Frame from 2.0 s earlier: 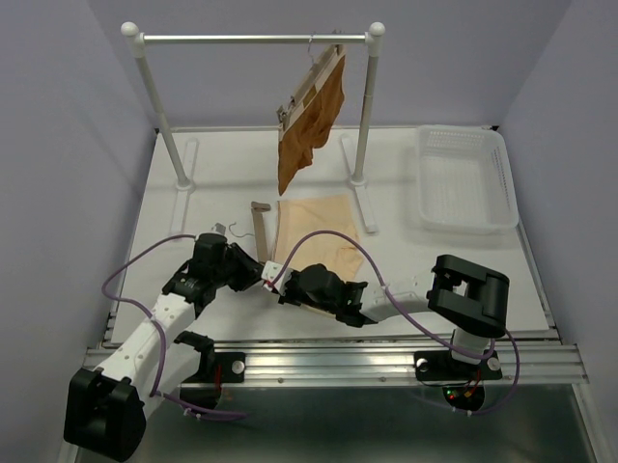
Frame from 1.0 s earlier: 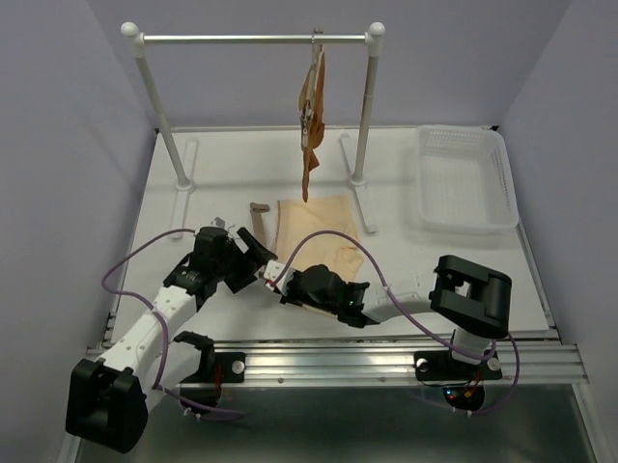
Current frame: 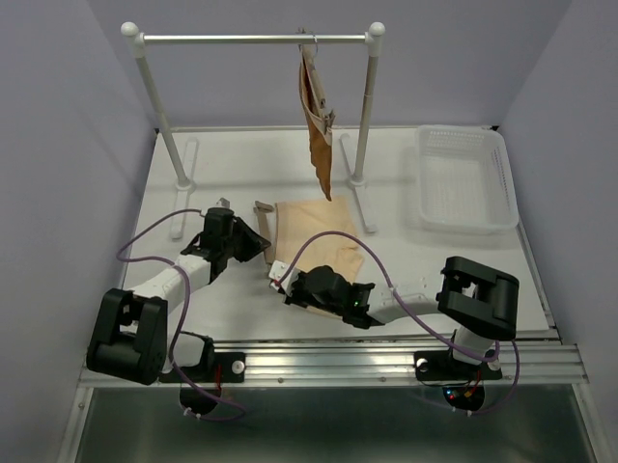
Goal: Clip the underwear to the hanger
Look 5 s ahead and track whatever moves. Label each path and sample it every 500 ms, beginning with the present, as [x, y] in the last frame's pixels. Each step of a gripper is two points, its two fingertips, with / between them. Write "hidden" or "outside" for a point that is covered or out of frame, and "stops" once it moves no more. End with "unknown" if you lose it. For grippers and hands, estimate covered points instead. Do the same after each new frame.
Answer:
beige clip hanger: [264, 237] [265, 233] [269, 235] [273, 237] [276, 240] [277, 241] [277, 245] [284, 255] [292, 265] [297, 271] [301, 276]
beige underwear: [316, 253] [317, 254] [315, 259] [314, 264] [315, 269] [315, 270] [316, 271] [319, 274] [321, 277] [325, 281] [330, 287]
robot's left gripper: [265, 245]/[268, 243] [267, 243]/[269, 241] [269, 241]/[271, 240] [274, 246]/[276, 246] [276, 247]/[278, 246] [277, 248]/[279, 248] [278, 251]/[279, 251] [270, 251]/[285, 244] [259, 229]/[277, 222] [271, 211]/[287, 209] [278, 214]/[292, 215]
robot's right gripper: [279, 284]/[279, 284] [275, 291]/[289, 266] [298, 245]/[320, 232] [287, 241]/[300, 238] [275, 228]/[281, 227] [272, 221]/[275, 222] [272, 223]/[273, 224] [278, 236]/[278, 236] [285, 246]/[286, 246] [287, 258]/[287, 258] [289, 263]/[289, 264]

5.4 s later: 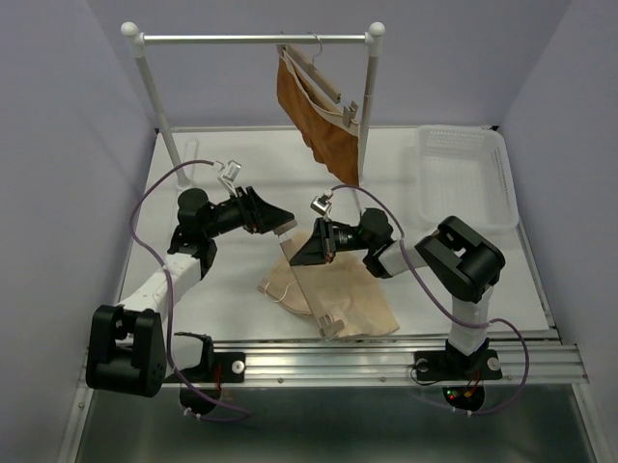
robot's left gripper: [282, 211]/[293, 214] [283, 214]/[293, 217] [284, 218]/[292, 220] [283, 219]/[291, 222] [283, 221]/[290, 223] [283, 222]/[290, 223] [283, 223]/[290, 224] [283, 223]/[288, 223] [282, 222]/[285, 222] [281, 220]/[284, 220] [282, 225]/[285, 224]
robot's right gripper: [289, 262]/[289, 262] [286, 255]/[285, 255] [285, 253]/[284, 253] [287, 255]/[286, 255] [290, 256]/[290, 255] [291, 258]/[290, 258] [292, 258]/[291, 258] [292, 258]/[292, 257] [292, 257]/[292, 256] [291, 253]/[294, 248] [300, 254]/[311, 247]

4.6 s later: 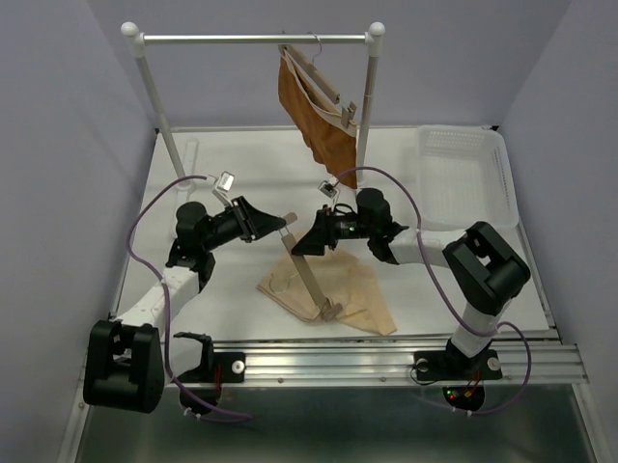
beige underwear: [332, 287] [332, 287] [334, 285] [335, 284] [341, 283] [347, 283] [351, 282] [349, 281] [348, 280] [349, 281] [351, 283]
robot's right gripper: [291, 253]/[297, 245] [304, 254]/[316, 249] [303, 258]/[315, 255] [317, 244]/[336, 247] [354, 248]/[377, 259] [332, 233]/[354, 220] [314, 233]/[327, 210] [301, 255]/[309, 230] [295, 251]/[303, 227] [295, 242]/[296, 241] [317, 235]/[317, 235]

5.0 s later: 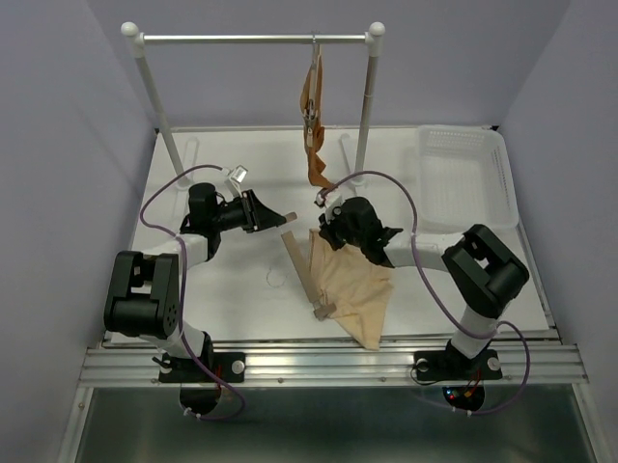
robot's left gripper: [282, 218]/[285, 218] [285, 219]/[287, 219] [291, 220]/[293, 220] [295, 214]/[297, 216] [297, 221]/[298, 222] stops
robot's right gripper: [319, 233]/[319, 233] [324, 220]/[324, 220] [326, 215]/[326, 215] [342, 206]/[342, 206] [325, 226]/[325, 226] [320, 236]/[320, 236] [319, 233]/[319, 233] [320, 228]/[320, 228] [319, 224]/[319, 224] [314, 219]/[314, 219] [317, 224]/[317, 224]

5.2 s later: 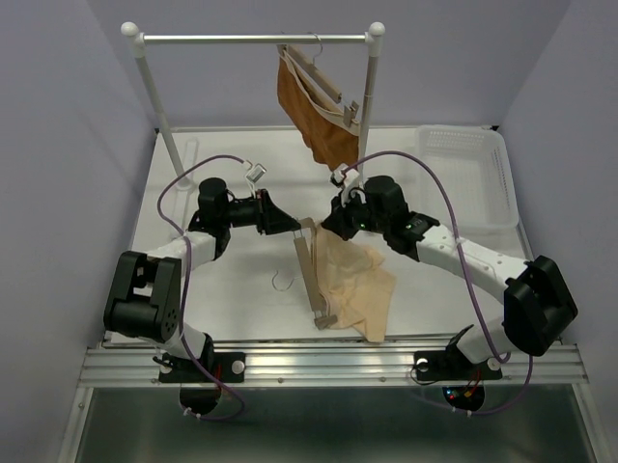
beige clip hanger: [308, 275] [315, 268] [324, 268] [322, 272] [322, 272] [323, 272] [323, 272] [319, 277] [314, 278] [310, 280] [309, 282]
beige underwear: [353, 279] [360, 271] [367, 270] [368, 276] [368, 278] [368, 279] [369, 279] [370, 281] [369, 281] [372, 284] [380, 291]
robot's left gripper: [299, 222]/[301, 224] [310, 223]/[312, 225] [312, 211]/[315, 212] [314, 223]/[317, 222] [316, 216]/[319, 216] [317, 222]/[319, 223] [317, 221]/[319, 223] [306, 227]/[309, 228] [299, 229]/[301, 229] [294, 231]/[296, 231] [295, 233]/[297, 233]
robot's right gripper: [321, 224]/[321, 224] [350, 202]/[350, 202] [349, 206]/[349, 206] [344, 220]/[344, 220] [332, 234]/[332, 234] [332, 230]/[332, 230] [338, 224]/[338, 224] [331, 227]/[357, 214] [342, 242]/[370, 237] [360, 255]/[388, 262] [362, 246]/[392, 247]

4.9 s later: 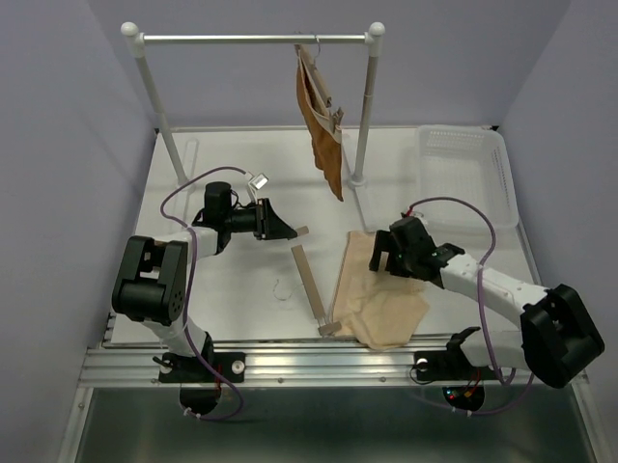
beige underwear: [380, 291] [380, 291] [380, 291] [380, 291] [380, 291] [377, 287] [368, 282] [364, 285] stops
robot's right gripper: [370, 263]/[400, 268] [339, 222]/[363, 208] [342, 229]/[357, 215] [342, 236]/[353, 226] [347, 238]/[348, 237] [341, 223]/[341, 223] [328, 221]/[328, 221] [321, 228]/[321, 228] [321, 235]/[321, 235] [319, 229]/[319, 229] [318, 229]/[318, 229]

